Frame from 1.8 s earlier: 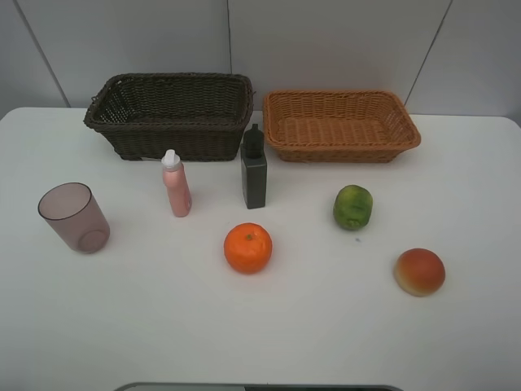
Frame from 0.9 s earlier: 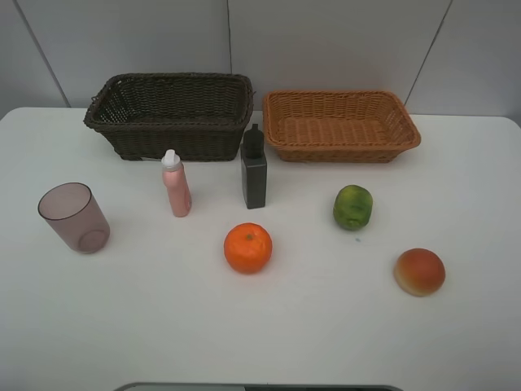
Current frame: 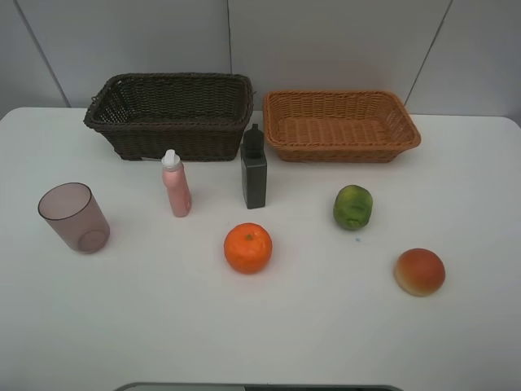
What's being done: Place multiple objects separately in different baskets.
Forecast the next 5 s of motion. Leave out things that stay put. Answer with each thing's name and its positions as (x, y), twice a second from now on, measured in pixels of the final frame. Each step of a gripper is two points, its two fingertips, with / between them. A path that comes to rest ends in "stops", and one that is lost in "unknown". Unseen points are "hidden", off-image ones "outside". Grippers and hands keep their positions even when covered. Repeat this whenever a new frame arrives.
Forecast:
green fruit: (353, 207) (353, 207) (353, 207) (353, 207) (353, 207) (353, 207) (352, 207) (351, 208) (349, 209) (351, 193) (357, 133)
black robot gripper: outside outside (441, 176)/(480, 179) (367, 171)/(426, 173) (329, 186)/(393, 188) (320, 206)/(381, 206) (320, 215)/(375, 214) (324, 217)/(371, 215) (327, 219)/(367, 217) (328, 205)/(369, 202) (334, 144)/(377, 139)

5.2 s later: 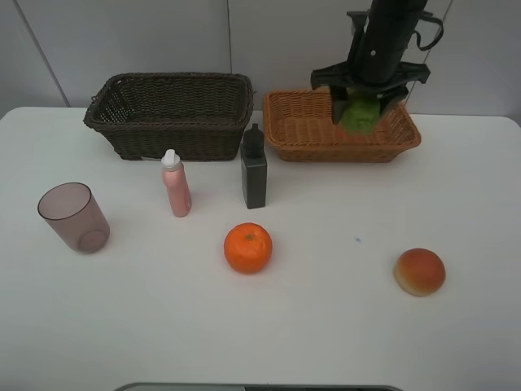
green fruit: (360, 112) (360, 105) (351, 122) stops
round bread bun: (420, 272) (420, 272) (420, 272) (420, 272) (420, 272) (420, 272) (420, 272) (421, 272) (426, 273) (428, 266) (421, 173)
black robot gripper: (336, 122)/(380, 116) (340, 114)/(377, 109) (334, 126)/(367, 124) (355, 147)/(402, 143) (377, 168)/(438, 162) (394, 219)/(462, 212) (395, 258)/(461, 251) (393, 283)/(454, 274) (401, 283)/(452, 274) (402, 276)/(453, 269) (394, 184)/(446, 176)

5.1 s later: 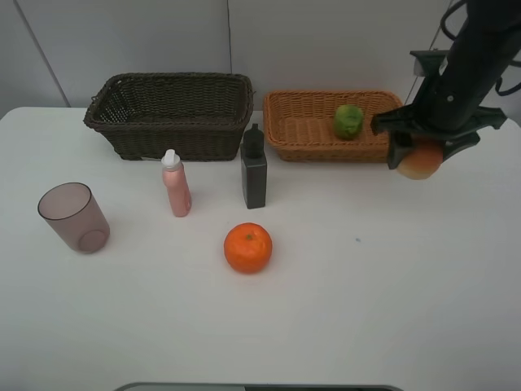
round bread bun: (419, 156) (359, 107) (332, 112) (306, 117) (289, 111) (288, 109) (288, 109) hidden hidden hidden hidden
black robot gripper: (392, 168)/(444, 160) (337, 116)/(381, 108) (314, 114)/(359, 109) (290, 113)/(336, 110) (293, 104)/(343, 100) (302, 137)/(359, 125) (279, 210)/(344, 192) (257, 228)/(322, 212) (235, 239)/(301, 228) (213, 251)/(280, 243) (214, 254)/(273, 247)

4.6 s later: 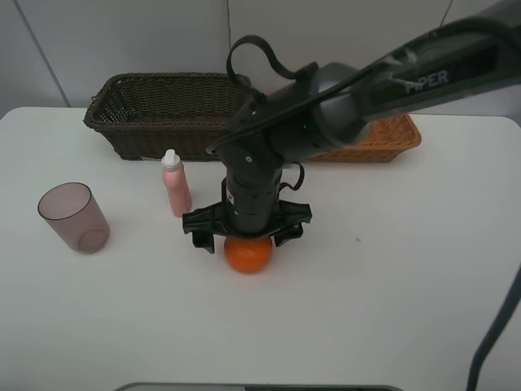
orange: (247, 248) (244, 249) (243, 249) (243, 247) (268, 221) (285, 183) (300, 143) (314, 106) (313, 123) (314, 131) (314, 131)
black robot gripper: (211, 253)/(278, 245) (214, 254)/(272, 248) (216, 255)/(269, 249) (216, 254)/(269, 248) (240, 230)/(295, 220) (259, 190)/(310, 181) (277, 149)/(322, 141) (293, 109)/(334, 104) (292, 116)/(336, 111) (290, 113)/(342, 103) (273, 120)/(331, 105)

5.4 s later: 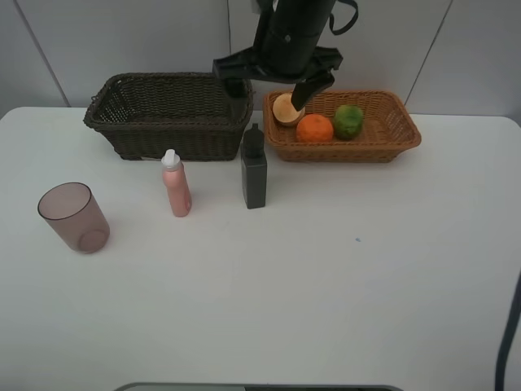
dark rectangular bottle: (254, 168) (254, 168) (254, 168) (259, 169) (260, 169) (252, 132) (236, 75) (206, 56) (201, 85) (198, 96) (188, 102)
black robot gripper: (239, 116)/(297, 110) (229, 148)/(288, 136) (228, 165)/(286, 152) (247, 163)/(272, 157) (247, 163)/(271, 157) (238, 123)/(264, 117) (222, 58)/(252, 51) (196, 44)/(222, 41) (192, 78)/(214, 74) (189, 88)/(210, 84) (191, 87)/(239, 71)

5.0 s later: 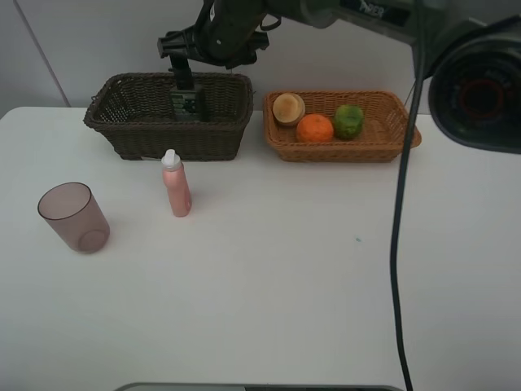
black robot gripper: (185, 89)/(232, 73) (262, 61)/(316, 49) (431, 72)/(502, 70) outside outside outside outside outside outside outside outside

